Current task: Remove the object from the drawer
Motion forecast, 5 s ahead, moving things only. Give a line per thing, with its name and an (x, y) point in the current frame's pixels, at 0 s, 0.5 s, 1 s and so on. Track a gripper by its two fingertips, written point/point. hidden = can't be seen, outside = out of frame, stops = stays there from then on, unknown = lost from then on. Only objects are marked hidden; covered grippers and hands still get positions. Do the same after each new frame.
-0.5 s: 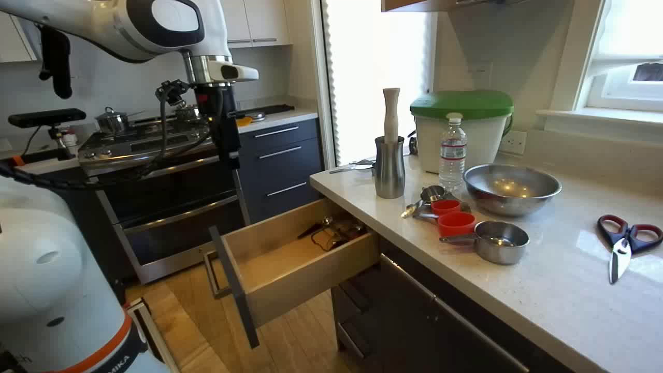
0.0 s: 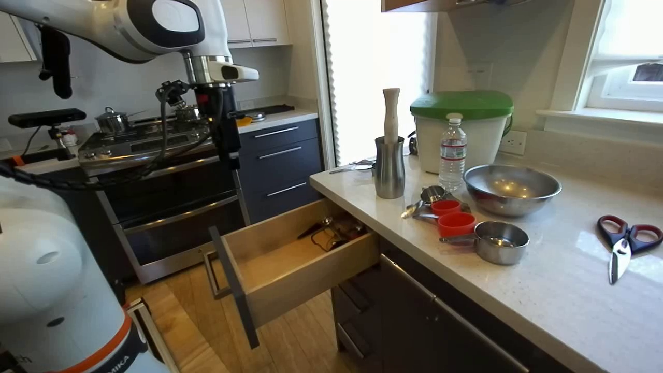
wooden drawer with dark front: (291, 264) (291, 264) (291, 264) (291, 264) (291, 264) (291, 264) (291, 264) (291, 264) (297, 262) (303, 260) (308, 258)
gripper: (236, 169)/(226, 164) (260, 182)/(247, 175) (286, 218)/(274, 207) (308, 234)/(300, 224) (317, 244)/(316, 242) (319, 252)/(318, 252) (320, 252)/(320, 252) (324, 259)/(324, 259) (329, 254)/(329, 254) (344, 250)/(344, 250) (351, 246)/(351, 246)

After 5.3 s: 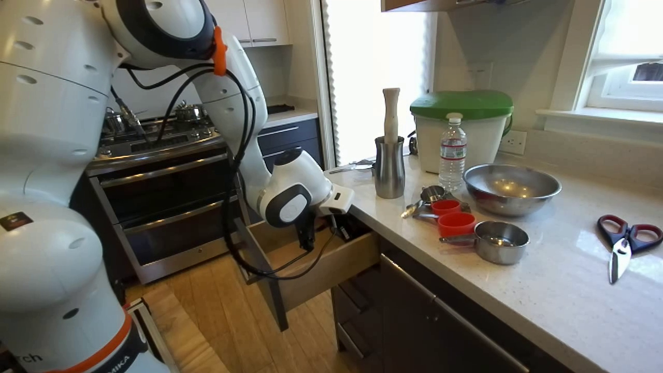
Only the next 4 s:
gripper: (353, 240)/(353, 240) (358, 240)/(358, 240) (361, 241)/(361, 241) (357, 242)/(357, 242) (349, 240)/(349, 240) (324, 247)/(324, 246) (306, 247)/(306, 247) (305, 222)/(302, 217) (311, 172)/(298, 158)

